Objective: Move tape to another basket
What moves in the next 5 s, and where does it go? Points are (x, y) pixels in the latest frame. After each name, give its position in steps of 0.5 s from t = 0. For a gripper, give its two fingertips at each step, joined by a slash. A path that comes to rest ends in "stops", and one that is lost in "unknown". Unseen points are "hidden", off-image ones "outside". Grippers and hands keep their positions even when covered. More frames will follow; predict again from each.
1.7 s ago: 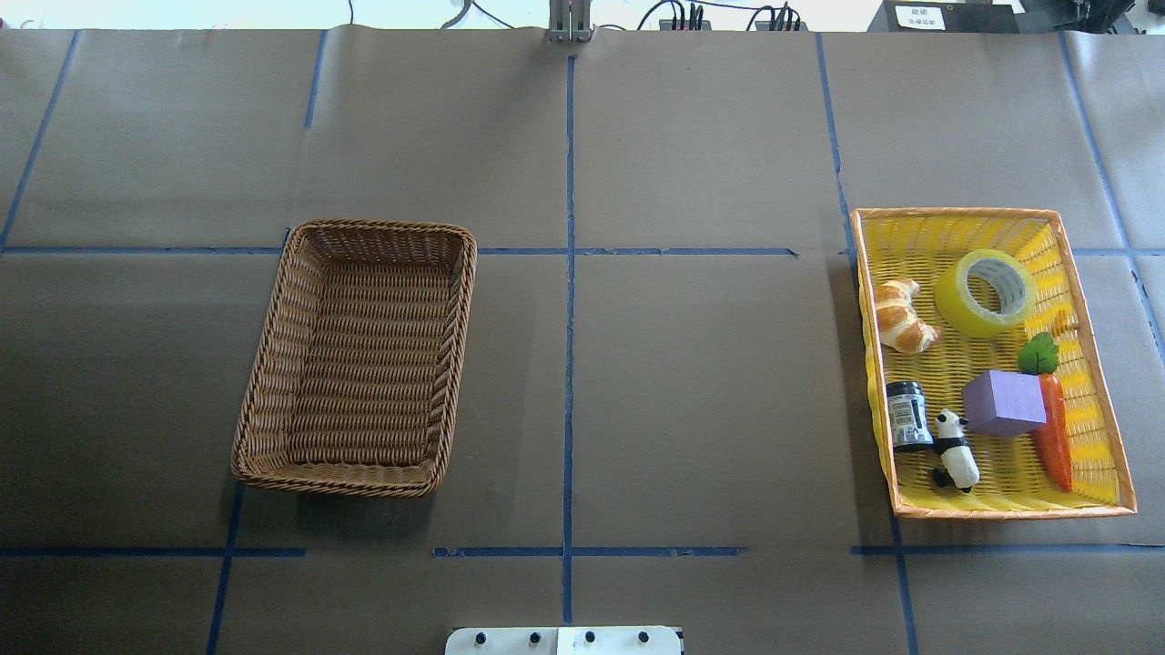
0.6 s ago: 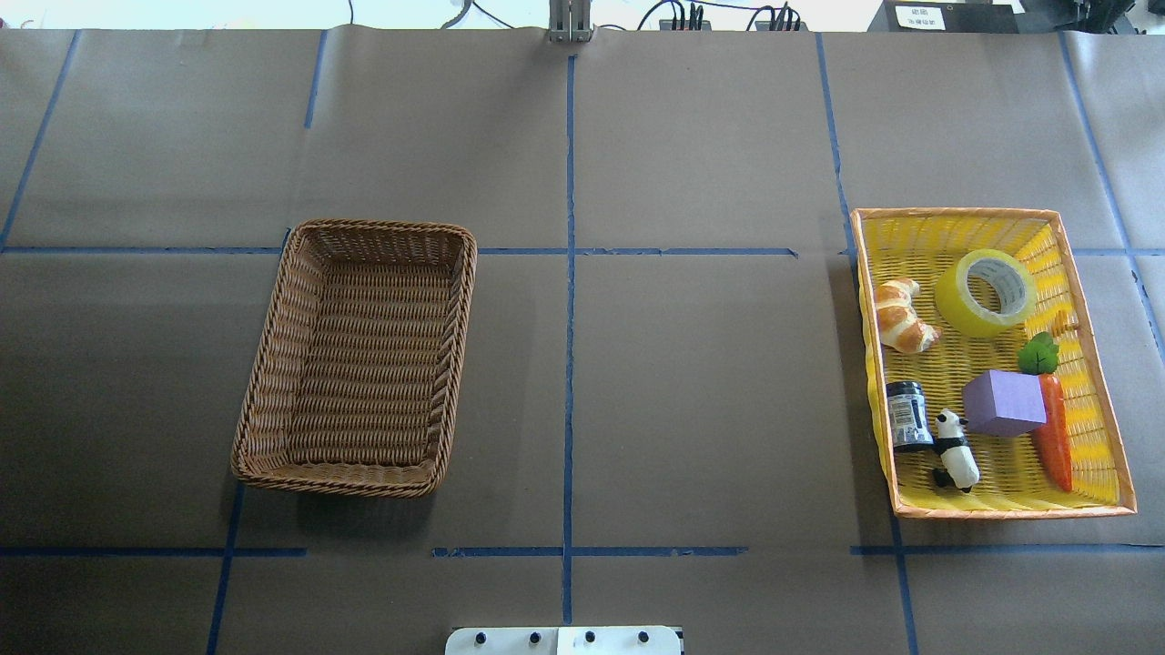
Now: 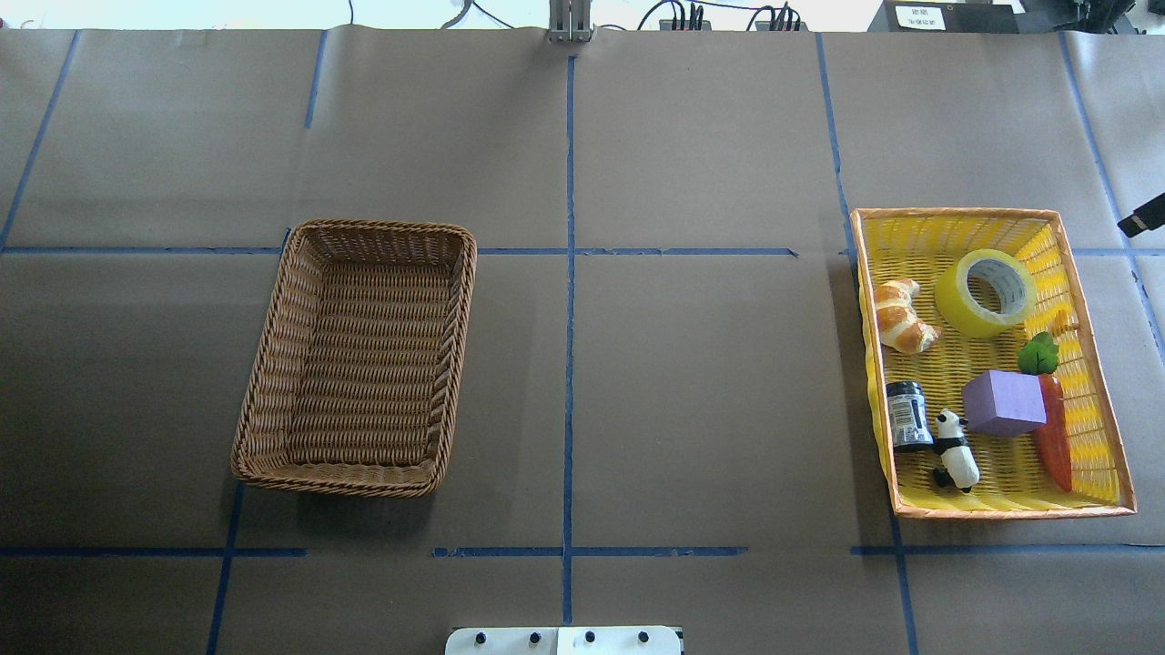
yellow tape roll: (985, 293) (985, 293) (985, 293) (985, 293) (984, 293) (983, 293) (982, 289) (977, 276) (954, 237) (921, 208) (891, 201)
robot's left gripper: outside outside outside outside outside outside outside outside outside outside outside/(49, 239)
robot's right gripper: (1119, 230)/outside (1030, 231)/(1081, 202) (1002, 242)/(1051, 216) (989, 262)/(1036, 236) (986, 281)/(1031, 254) (988, 288)/(1017, 271) (996, 284)/(1005, 278) (995, 269)/(1005, 264) (971, 238)/(982, 237) (932, 216)/(942, 219) (901, 205)/(909, 210)

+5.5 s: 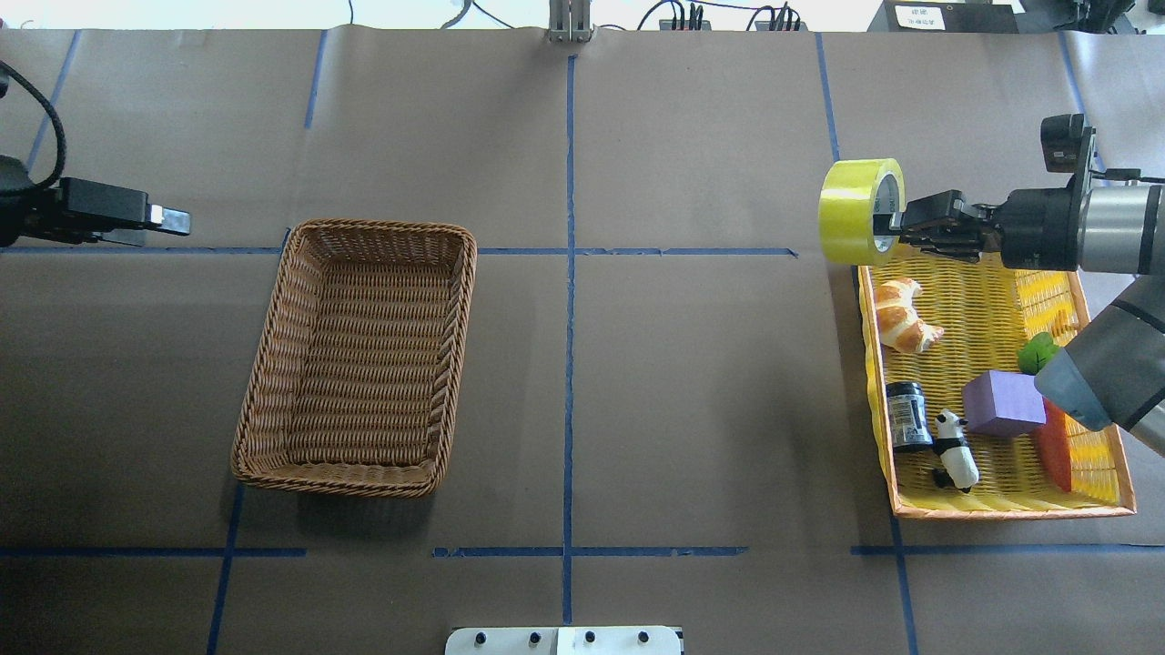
yellow tape roll: (861, 211) (858, 242) (851, 281) (802, 328) (758, 360) (714, 390) (670, 419) (654, 440) (651, 444) (648, 448) (644, 455)
robot's left gripper: (149, 236)/(190, 227) (296, 269)/(334, 245) (426, 315)/(449, 276) (518, 367)/(531, 317) (554, 394)/(570, 344) (586, 417)/(603, 368) (609, 425)/(627, 375) (617, 428)/(636, 378) (627, 442)/(648, 393) (649, 446)/(672, 396) (658, 443)/(680, 397)
robot's right gripper: (866, 224)/(871, 230) (854, 254)/(856, 259) (840, 289)/(839, 293) (786, 334)/(783, 339) (697, 402)/(695, 406) (661, 420)/(659, 424) (646, 426)/(644, 430) (637, 446)/(636, 450) (634, 447)/(632, 451) (632, 452)/(630, 455) (627, 459)/(625, 462)

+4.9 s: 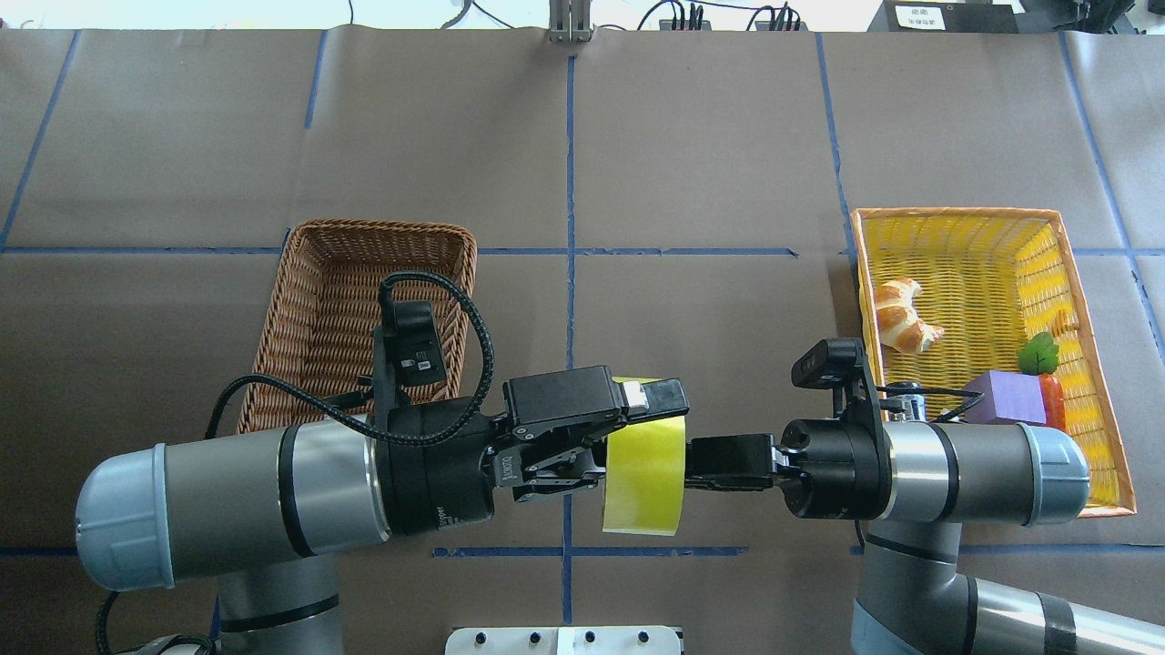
yellow tape roll: (644, 455) (643, 456) (643, 455) (639, 453) (609, 422) (575, 388) (541, 354) (491, 325) (429, 312) (390, 317) (374, 334)
robot's left gripper: (657, 444)/(679, 397) (678, 428)/(686, 414) (679, 426)/(685, 415) (678, 424)/(684, 413) (669, 409)/(674, 397) (626, 366)/(630, 354) (576, 326)/(581, 314) (530, 305)/(541, 297) (469, 300)/(483, 296) (409, 309)/(424, 308) (385, 328)/(402, 328)
robot's right gripper: (628, 459)/(626, 462) (623, 460)/(622, 462) (625, 456)/(619, 463) (642, 451)/(630, 462) (669, 443)/(655, 453) (680, 415)/(686, 429) (724, 319)/(754, 348) (788, 256)/(833, 287) (824, 256)/(884, 272) (922, 260)/(992, 252) (1054, 277)/(1121, 253)

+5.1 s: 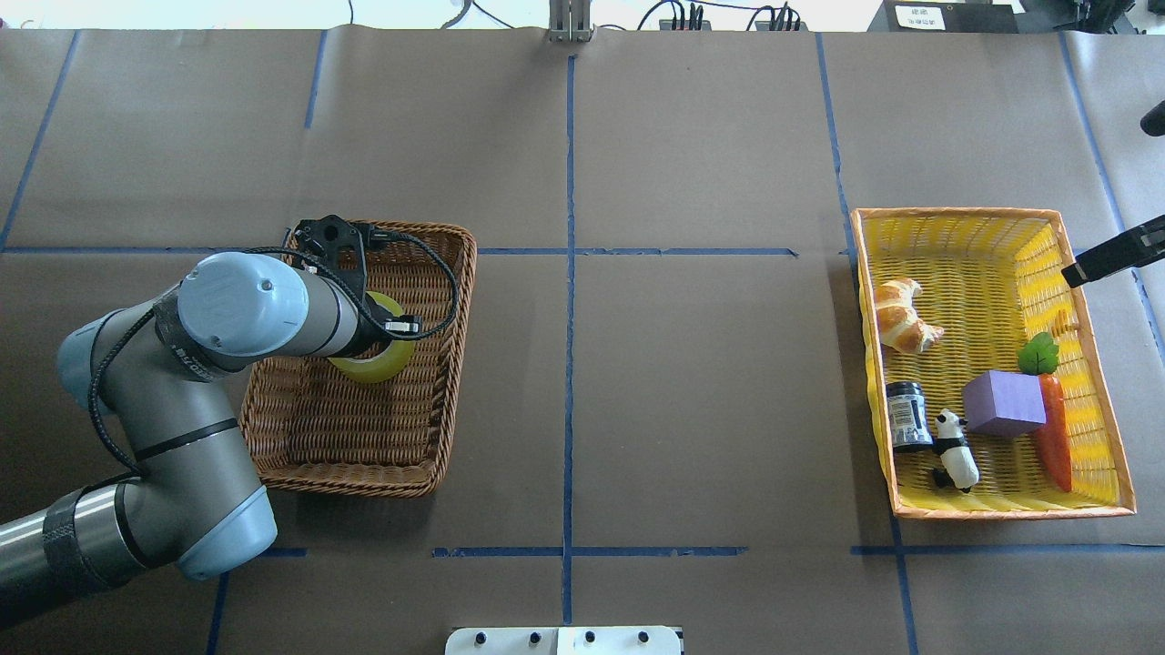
robot's left gripper: (381, 328)/(403, 330) (325, 311)/(389, 334) (164, 255)/(225, 289) outside outside outside outside stops
robot's right gripper: (1065, 278)/(1132, 254) (1133, 289)/outside outside outside outside stops

